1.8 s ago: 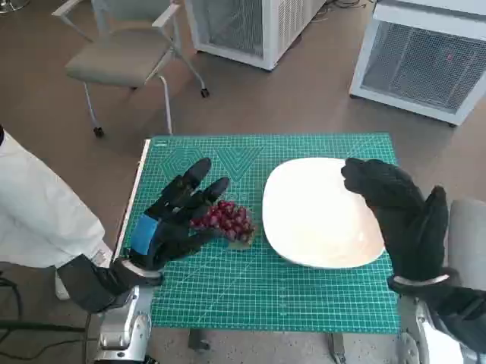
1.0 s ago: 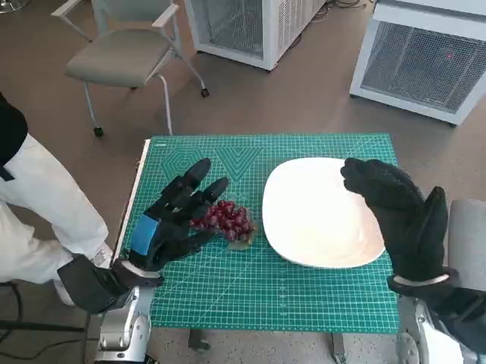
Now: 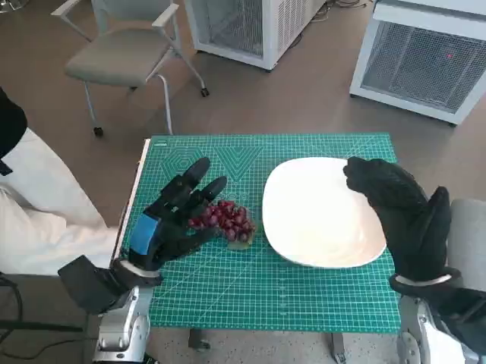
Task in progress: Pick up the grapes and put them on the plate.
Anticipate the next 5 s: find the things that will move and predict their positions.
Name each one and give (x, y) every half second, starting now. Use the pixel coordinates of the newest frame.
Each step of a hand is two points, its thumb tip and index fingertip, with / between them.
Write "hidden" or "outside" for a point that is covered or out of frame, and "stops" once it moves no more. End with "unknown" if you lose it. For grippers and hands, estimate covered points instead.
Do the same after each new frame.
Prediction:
left robot hand: (217, 231)/(225, 179) (197, 232)/(210, 168) (205, 243)/(224, 180) (217, 244)/(236, 183) (227, 241)/(243, 186) (228, 238)/(243, 192) (225, 238)/(239, 196) (222, 239)/(235, 199) (223, 238)/(237, 200) (224, 233)/(238, 198) (224, 231)/(238, 197)
right robot hand: (442, 189)/(352, 161) (446, 190)/(355, 161) (447, 190)/(355, 161) (449, 190)/(356, 160) (449, 191)/(356, 161) (449, 190)/(356, 161) (450, 191)/(357, 161) (450, 192)/(357, 162) stops

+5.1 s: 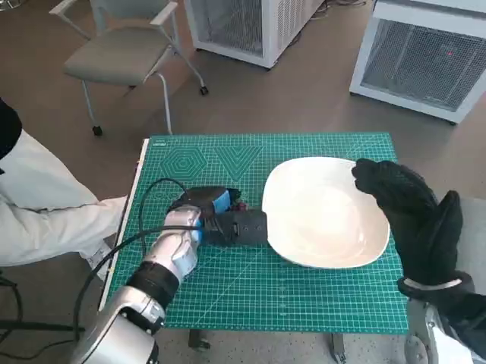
bunch of red grapes: (216, 218) (216, 220) (217, 213) (216, 196) (215, 182) (217, 181) (245, 176) (296, 172) (321, 184) (329, 197) (324, 210)
left robot hand: (223, 231)/(238, 197) (224, 230)/(238, 198) (226, 221)/(242, 187) (225, 206)/(240, 172) (224, 195)/(238, 158) (226, 195)/(240, 156) (252, 189)/(266, 150) (307, 186)/(323, 151) (332, 197)/(350, 164) (341, 208)/(359, 175) (341, 215)/(359, 183)
right robot hand: (453, 193)/(360, 162) (453, 193)/(360, 162) (453, 193)/(361, 162) (454, 192)/(361, 161) (454, 192)/(361, 161) (455, 193)/(362, 161) (456, 194)/(364, 161) (467, 199)/(373, 163) (480, 207)/(385, 168) (484, 212)/(392, 171) (484, 213)/(393, 171)

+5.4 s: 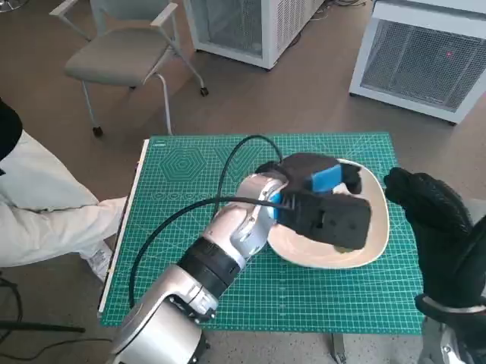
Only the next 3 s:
left robot hand: (339, 218)/(357, 189) (341, 217)/(361, 172) (310, 213)/(324, 164) (271, 209)/(277, 159) (232, 205)/(229, 154) (217, 220)/(217, 166) (216, 224)/(215, 168)
right robot hand: (484, 213)/(393, 171) (484, 215)/(391, 173) (481, 212)/(388, 171) (478, 208)/(384, 168) (474, 204)/(381, 165) (466, 200)/(374, 164) (464, 197)/(372, 163)

